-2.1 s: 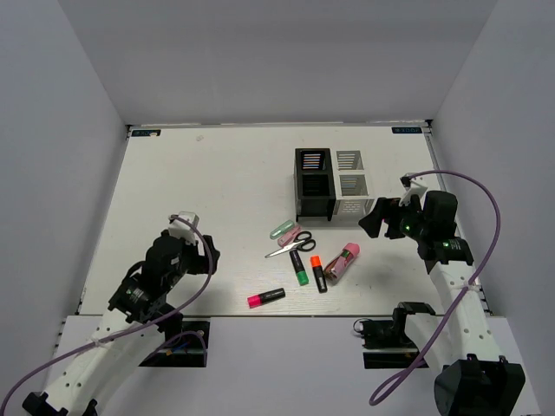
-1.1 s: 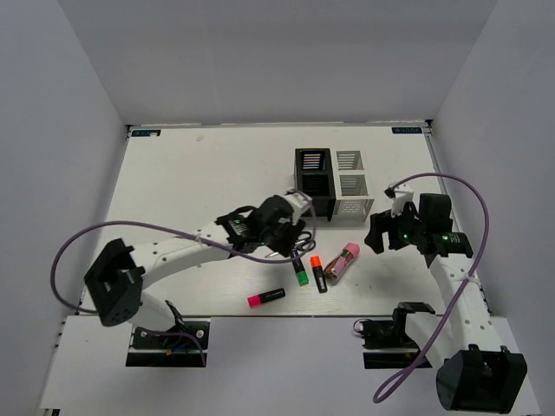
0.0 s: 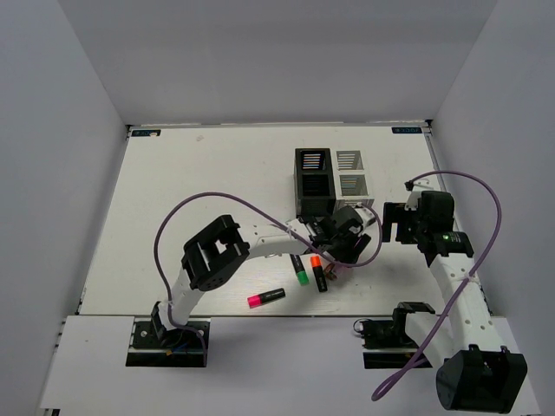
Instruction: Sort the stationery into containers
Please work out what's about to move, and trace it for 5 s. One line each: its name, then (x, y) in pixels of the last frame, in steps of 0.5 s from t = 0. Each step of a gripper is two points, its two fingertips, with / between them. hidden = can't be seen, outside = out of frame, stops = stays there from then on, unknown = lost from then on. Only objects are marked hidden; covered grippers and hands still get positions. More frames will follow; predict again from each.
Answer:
pink-capped tube: (342, 262) (339, 261) (330, 224) (319, 150) (318, 125) (319, 138) (319, 145) (320, 149) (316, 155) (310, 163) (310, 162)
robot's left gripper: (342, 250)/(356, 262) (342, 254)/(352, 263) (333, 222)/(345, 231) (311, 119)/(323, 124) (319, 115)/(327, 118) (323, 130)/(330, 134) (323, 134)/(330, 139) (323, 141)/(330, 146) (320, 139)/(332, 147) (323, 142)/(323, 142) (291, 230)/(291, 230)
robot's right gripper: (382, 230)/(411, 230) (383, 229)/(412, 229) (398, 229)/(398, 229) (383, 229)/(383, 229) (378, 231)/(378, 231) (377, 232)/(377, 232) (377, 232)/(377, 232) (376, 233)/(377, 233) (375, 233)/(376, 233) (362, 239)/(385, 230) (363, 242)/(364, 241)

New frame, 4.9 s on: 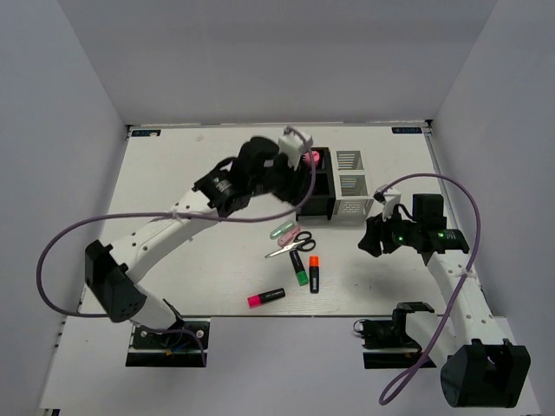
pale green correction tape: (282, 229) hidden hidden hidden (282, 229) (282, 229) (282, 229) hidden (286, 211) (318, 173) (326, 173)
robot's left gripper: (298, 184)/(311, 193) (288, 252)/(291, 255) (299, 246)/(303, 250) (300, 236)/(305, 240) (271, 219)/(277, 222) (269, 224)/(276, 228) (273, 227)/(281, 232) (278, 227)/(283, 231) (275, 211)/(280, 215) (310, 176)/(315, 181) (317, 177)/(322, 181)

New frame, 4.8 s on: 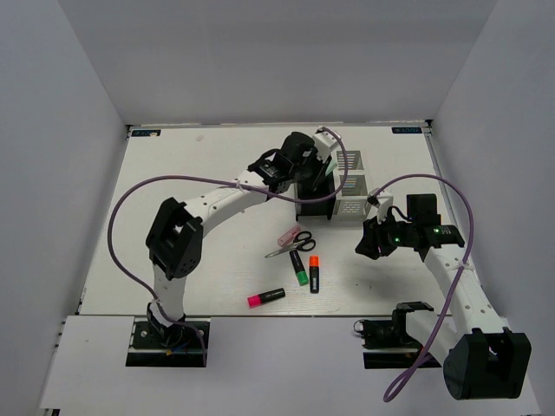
pale pink correction tape: (289, 235) (289, 235) (289, 235) (289, 235) (289, 235) (289, 235) (288, 233) (297, 214) (325, 174) (325, 170) (323, 175)
robot's left gripper: (319, 174)/(324, 178) (314, 177)/(321, 182) (304, 192)/(304, 192) (270, 227)/(284, 235) (276, 233)/(288, 241) (278, 233)/(290, 241) (279, 233)/(285, 236) (287, 213)/(293, 218) (324, 175)/(329, 180) (319, 171)/(325, 175) (312, 177)/(318, 182)

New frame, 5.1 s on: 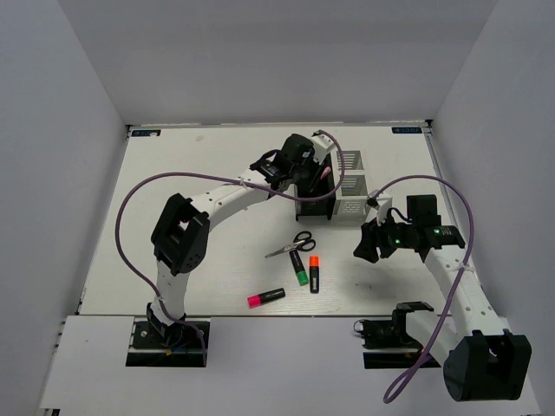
orange-capped highlighter: (314, 274) (314, 274) (314, 274) (317, 273) (319, 271) (318, 270) (326, 269) hidden (354, 142) (349, 149) (347, 154)
robot's left gripper: (311, 176)/(319, 182) (314, 188)/(315, 188) (244, 250)/(260, 262) (212, 265)/(229, 274) (209, 266)/(227, 275) (207, 269)/(224, 277) (208, 271)/(225, 279) (227, 270)/(237, 277) (239, 267)/(247, 273) (240, 267)/(248, 273) (240, 265)/(253, 275)
robot's right gripper: (354, 252)/(365, 243) (355, 251)/(355, 251) (320, 267)/(336, 254) (309, 269)/(320, 264) (309, 265)/(319, 261) (311, 260)/(316, 257) (314, 266)/(319, 261) (333, 162)/(340, 158) (358, 132)/(366, 131) (350, 133)/(357, 133) (346, 142)/(351, 141)

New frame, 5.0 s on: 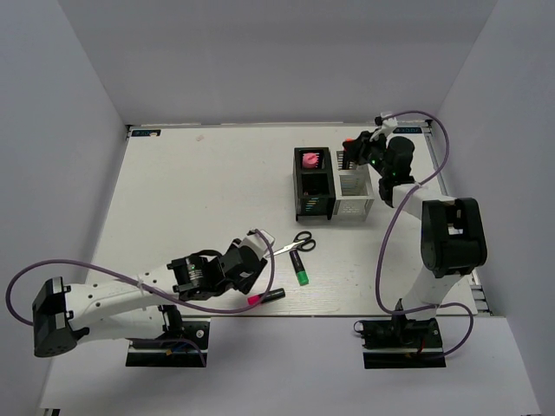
pink-capped highlighter: (266, 297) (266, 297) (266, 297) (266, 295) (269, 287) (321, 200) (353, 146) (356, 140) (352, 148) hidden hidden
robot's left gripper: (240, 265)/(254, 276) (255, 272)/(264, 285) (269, 283)/(277, 300) (271, 284)/(277, 296) (277, 278)/(281, 285) (333, 169)/(340, 175) (357, 130)/(363, 133) (356, 132)/(361, 134) (352, 138)/(358, 140) (351, 144)/(355, 145) (271, 200)/(294, 215)
robot's right gripper: (346, 142)/(352, 141) (351, 143)/(351, 143) (342, 191)/(345, 183) (348, 215)/(350, 205) (352, 220)/(360, 206) (375, 219)/(382, 216) (378, 223)/(378, 223) (377, 224)/(377, 224) (371, 228)/(383, 224) (369, 232)/(373, 229) (330, 267)/(333, 261)

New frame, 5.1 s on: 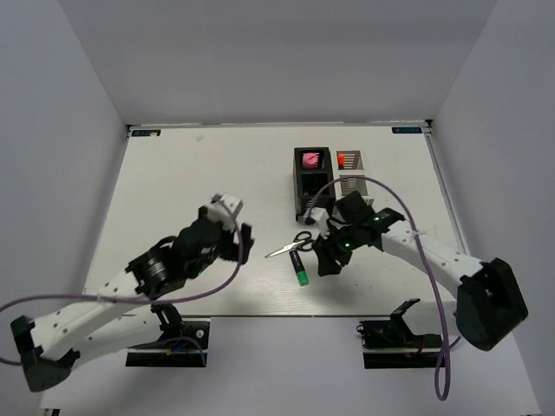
green-capped highlighter: (298, 268) (297, 266) (301, 261) (294, 249) hidden (355, 142) (352, 149) (347, 160) stops
robot's left gripper: (227, 228)/(252, 239) (179, 256)/(206, 262) (176, 256)/(203, 261) (177, 256)/(205, 262) (178, 256)/(206, 263) (179, 257)/(206, 264) (179, 257)/(207, 264) (209, 265)/(209, 265) (265, 246)/(276, 257) (303, 218)/(308, 222) (306, 223)/(308, 225)
robot's right gripper: (318, 273)/(324, 262) (291, 264)/(304, 254) (292, 259)/(297, 255) (284, 253)/(287, 248) (332, 144)/(339, 140) (354, 131)/(361, 130) (351, 140)/(357, 140) (346, 151)/(355, 148) (340, 201)/(342, 199) (356, 235)/(356, 235) (361, 234)/(361, 234)

